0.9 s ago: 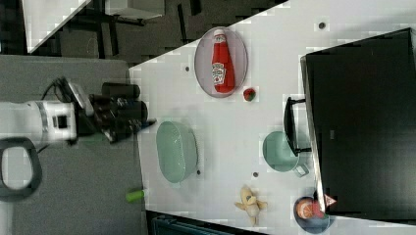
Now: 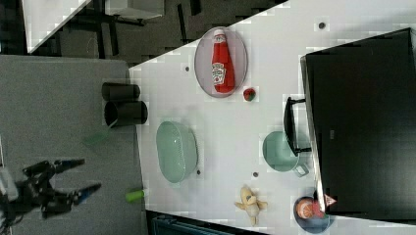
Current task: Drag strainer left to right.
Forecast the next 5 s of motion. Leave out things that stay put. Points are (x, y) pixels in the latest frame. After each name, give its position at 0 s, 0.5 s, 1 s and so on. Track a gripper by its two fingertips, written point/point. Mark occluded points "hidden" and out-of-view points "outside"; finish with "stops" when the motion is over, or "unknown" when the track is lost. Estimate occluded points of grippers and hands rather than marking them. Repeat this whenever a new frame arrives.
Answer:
green oval strainer: (177, 152) (177, 152) (177, 152) (177, 152) (177, 152) (178, 152) (188, 150) (200, 146) (213, 146) (228, 148) (236, 148)
black robot gripper: (84, 162)/(101, 186) (113, 154)/(126, 176) (142, 148)/(150, 169) (169, 150)/(173, 172) (183, 148)/(185, 171) (183, 141)/(186, 166) (193, 137)/(196, 163) (206, 133)/(209, 160) (221, 131)/(223, 160) (238, 132)/(239, 162) (243, 133)/(245, 162)

